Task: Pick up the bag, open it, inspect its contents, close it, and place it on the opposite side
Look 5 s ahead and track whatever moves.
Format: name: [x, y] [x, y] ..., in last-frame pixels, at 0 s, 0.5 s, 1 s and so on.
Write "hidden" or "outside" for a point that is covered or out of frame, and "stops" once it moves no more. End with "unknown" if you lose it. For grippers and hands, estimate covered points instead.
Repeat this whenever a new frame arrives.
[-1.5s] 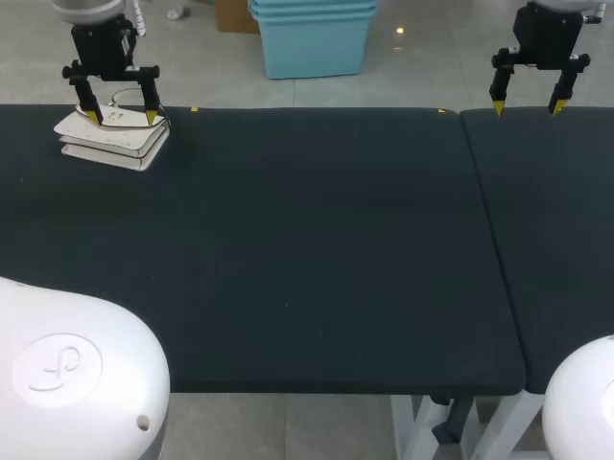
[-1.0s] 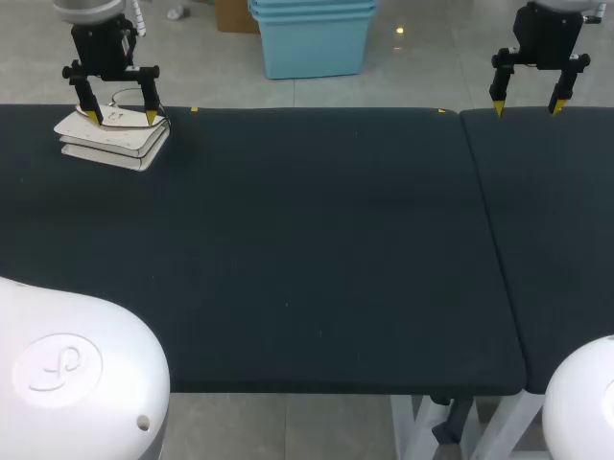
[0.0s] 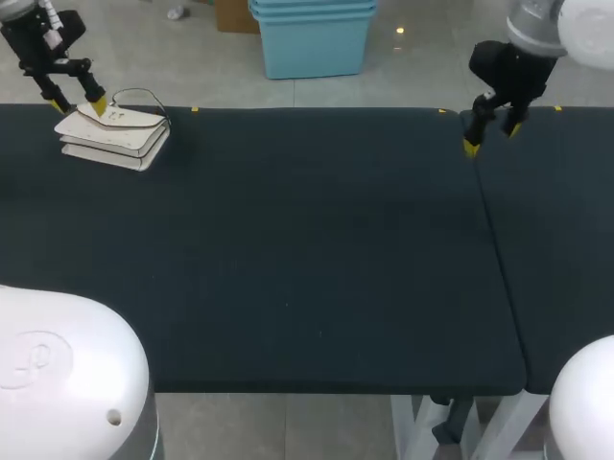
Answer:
robot's left gripper: [82, 106] [59, 100] [58, 97] [38, 87] [41, 86] [37, 91] [42, 98] [47, 103] [52, 108] [62, 119] [68, 126]
robot's right gripper: [492, 138] [473, 166] [473, 168] [450, 190] [442, 198] [440, 202] [439, 199] [433, 198] stops

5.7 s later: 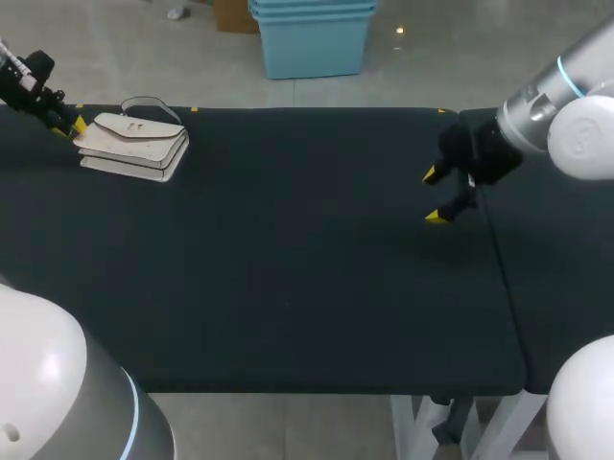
white handbag: [132, 145] [132, 145] [137, 147] [159, 161] [181, 175] [191, 181] [193, 183] [195, 184] [199, 185] [203, 191] [214, 195]
robot's left gripper: [73, 127] [79, 124] [87, 134] [110, 145] [136, 158] [146, 164] [136, 157] [137, 162] [144, 171] [148, 178] [152, 185]

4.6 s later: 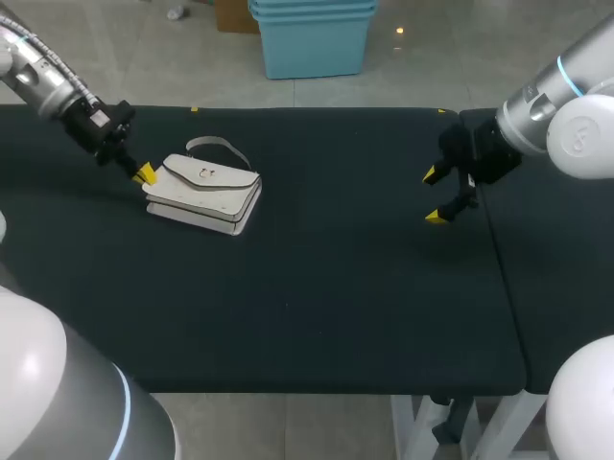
white handbag: [203, 191] [216, 196] [223, 198] [224, 198] [233, 201] [248, 205] [264, 209] [309, 213] [321, 214] [325, 212] [326, 212]
robot's left gripper: [148, 178] [159, 189] [171, 194] [164, 184] [174, 184] [182, 189] [219, 197] [265, 201] [282, 200] [279, 202] [273, 197]

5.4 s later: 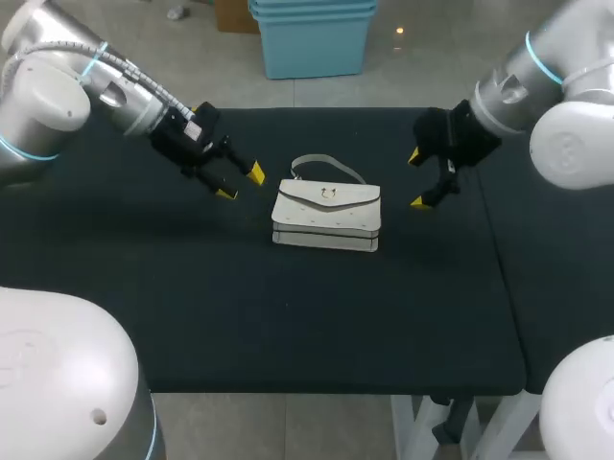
robot's left gripper: [245, 185] [225, 154] [227, 150] [226, 150] [241, 162] [241, 166] [251, 179] [255, 185] [260, 184] [260, 187] [278, 192]
robot's right gripper: [419, 180] [394, 184] [378, 195] [371, 201] [362, 209] [365, 225] [363, 221] [363, 221] [362, 222] stops

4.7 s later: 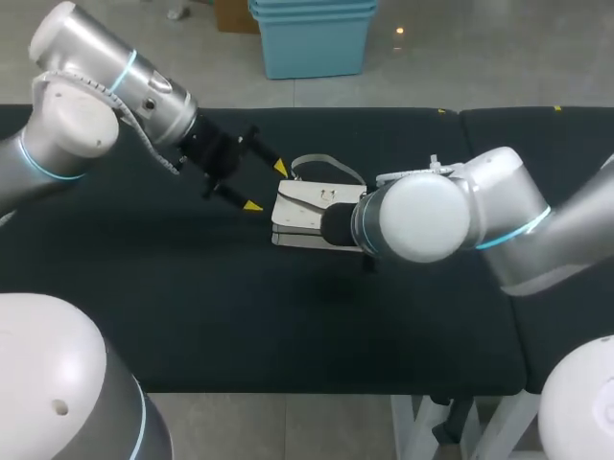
white handbag: [325, 213] [325, 213] [325, 213] [326, 211] [325, 211] [324, 211] [324, 211] [324, 208] [324, 204] [322, 195] [321, 193]
robot's left gripper: [269, 187] [285, 194] [301, 197] [311, 196] [306, 170] [305, 165] [312, 170] [316, 167] [318, 167] [315, 156] [312, 156]
robot's right gripper: [361, 226] [361, 226] [361, 226] [361, 226] [359, 224] [360, 226] [360, 226] [360, 226] [360, 226] [361, 222] [368, 195]

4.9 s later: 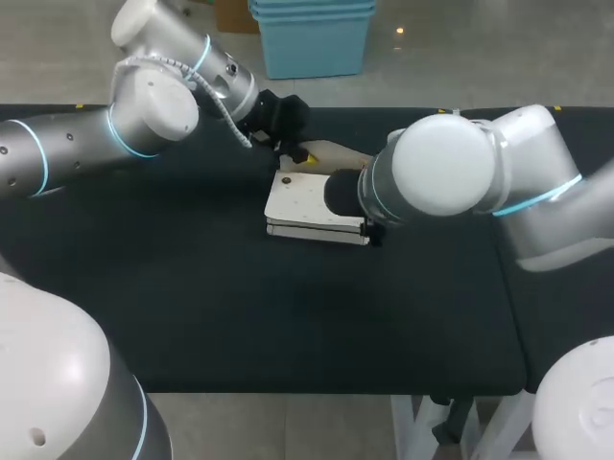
robot's left gripper: [312, 156] [316, 144] [313, 125] [313, 125] [310, 135] [309, 138] [308, 136] [311, 137] [308, 139] stops
robot's right gripper: [367, 200] [375, 179] [371, 162] [365, 151] [357, 153] [356, 160] [355, 172] [354, 187] [354, 194] stops

